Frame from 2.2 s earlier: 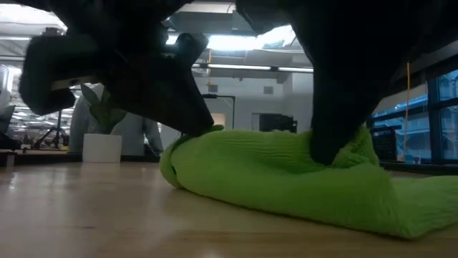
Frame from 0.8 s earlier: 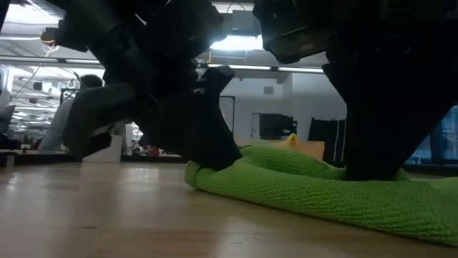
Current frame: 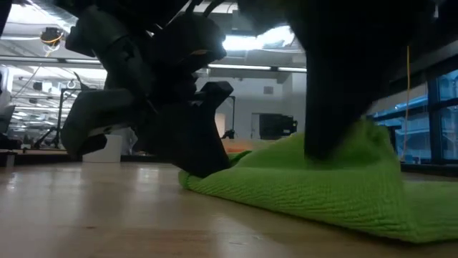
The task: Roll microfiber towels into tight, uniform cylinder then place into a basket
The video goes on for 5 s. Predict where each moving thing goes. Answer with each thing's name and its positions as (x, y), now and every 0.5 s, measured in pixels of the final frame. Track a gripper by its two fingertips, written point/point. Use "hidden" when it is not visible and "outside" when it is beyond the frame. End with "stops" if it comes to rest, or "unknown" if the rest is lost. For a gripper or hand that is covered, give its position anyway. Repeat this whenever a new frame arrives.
green microfiber towel: (331, 183) (323, 184) (319, 185) (320, 186) (320, 188) (312, 190) (300, 194) (249, 185) (208, 175) (202, 174) (202, 174)
robot's left gripper: (225, 175)/(217, 181) (205, 186)/(197, 192) (194, 188)/(184, 194) (192, 189)/(183, 195) (191, 191)/(181, 196) (162, 175)/(147, 180) (149, 136)/(129, 139) (95, 82)/(71, 81) (31, 82)/outside (42, 104)/(12, 104) (41, 104)/(12, 105)
robot's right gripper: (320, 167)/(326, 165) (351, 64)/(336, 75) (377, 216)/(344, 188) outside/(393, 232) (457, 225)/(387, 182) (444, 219)/(400, 187) (367, 203)/(351, 181) (310, 194)/(302, 177) (264, 175)/(260, 162) (246, 70)/(246, 68) (260, 53)/(256, 55)

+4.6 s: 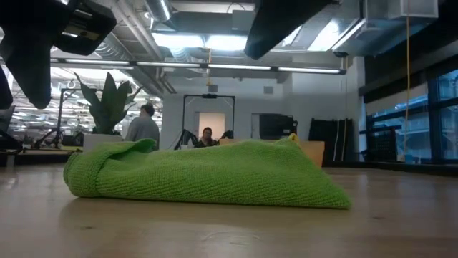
robot's left gripper: (41, 105)/(12, 105) (41, 104)/(11, 105) (39, 105)/(10, 104) (45, 104)/(17, 104) (75, 118)/(58, 119) (60, 142)/(43, 143) (49, 142)/(30, 143) (45, 141)/(24, 142) stops
robot's right gripper: (250, 58)/(250, 60) (260, 54)/(256, 55) (262, 72)/(256, 69) (277, 181)/(262, 158) (267, 136)/(263, 119) (293, 114)/(288, 108) (268, 126)/(262, 128) (267, 150)/(259, 150) (260, 149)/(251, 151) (247, 144)/(240, 149) (250, 171)/(243, 174)

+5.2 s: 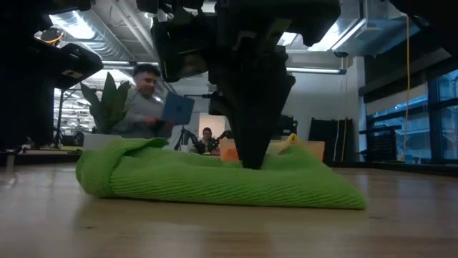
green microfiber towel: (216, 178) (240, 173) (226, 175) (223, 175) (222, 175) stops
robot's right gripper: (252, 172)/(249, 173) (270, 158)/(270, 158) (254, 158)/(253, 159) (252, 159)/(252, 160) (251, 158)/(248, 161) (268, 120)/(262, 123) (334, 149)/(317, 141) (389, 213)/(368, 200) (360, 175)/(342, 165) (354, 219)/(336, 204) (338, 196)/(322, 183)

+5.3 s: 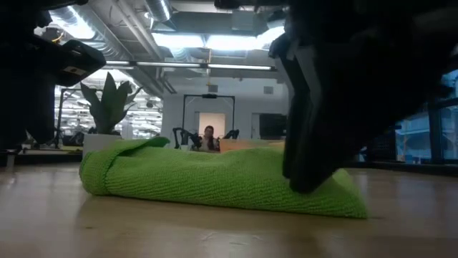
green microfiber towel: (223, 179) (222, 180) (220, 178) (231, 176) (252, 175) (257, 163) (258, 160) (266, 151) (311, 152) (324, 154) (324, 154)
robot's left gripper: (44, 140)/(22, 142) (44, 140)/(22, 141) (44, 140)/(22, 141) (105, 113)/(89, 115) (134, 155)/(122, 162) (143, 158)/(132, 165) (131, 122)/(120, 128) (103, 186)/(83, 196) (165, 160)/(156, 168) (213, 129)/(209, 137) (196, 124)/(188, 132)
robot's right gripper: (298, 189)/(290, 177) (305, 227)/(297, 211) (291, 211)/(290, 208) (294, 202)/(294, 201) (295, 180)/(295, 180) (294, 134)/(294, 134) (297, 135)/(297, 135) (287, 110)/(287, 110) (310, 118)/(310, 118) (318, 117)/(318, 117) (322, 117)/(322, 117)

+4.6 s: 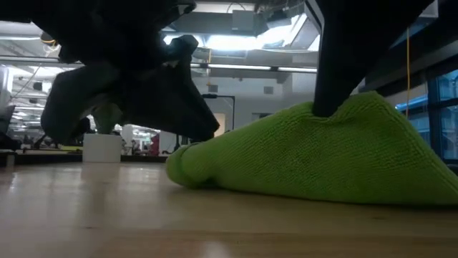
green microfiber towel: (325, 154) (324, 154) (324, 154) (324, 155) (324, 155) (293, 158) (272, 160) (299, 156) (326, 155) (355, 155) (358, 160)
robot's left gripper: (214, 129)/(209, 136) (198, 131)/(190, 138) (205, 126)/(195, 136) (203, 154)/(193, 166) (207, 155)/(200, 167) (189, 155)/(189, 155) (107, 133)/(107, 133) (173, 123)/(173, 123) (231, 127)/(231, 127) (270, 106)/(270, 106) (276, 108)/(276, 108)
robot's right gripper: (320, 117)/(320, 117) (322, 117)/(322, 117) (322, 117)/(322, 117) (322, 118)/(322, 118) (320, 118)/(320, 118) (314, 116)/(314, 116) (306, 147)/(306, 147) (347, 133)/(347, 133) (392, 139)/(392, 139) (414, 138)/(414, 138) (417, 169)/(417, 169)

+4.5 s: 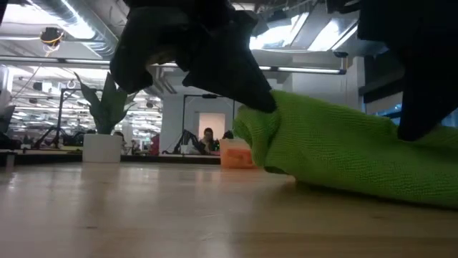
green microfiber towel: (355, 155) (358, 160) (360, 165) (342, 169) (286, 167) (197, 157) (184, 154) (216, 155) (230, 157) (256, 158) (286, 162)
robot's left gripper: (270, 106)/(270, 106) (276, 108)/(276, 108) (272, 133)/(272, 133) (210, 76)/(210, 76) (116, 12)/(116, 12) outside outside (17, 85)/(17, 85) (117, 158)/(117, 158) (143, 150)/(143, 150) (130, 155)/(130, 155)
robot's right gripper: (414, 138)/(414, 138) (417, 169)/(417, 169) (446, 182)/(446, 182) (425, 201)/(425, 201) (335, 205)/(335, 205) (227, 126)/(227, 126) (257, 129)/(257, 129) (256, 132)/(257, 131) (257, 131)/(258, 131) (287, 133)/(288, 133) (308, 151)/(308, 150)

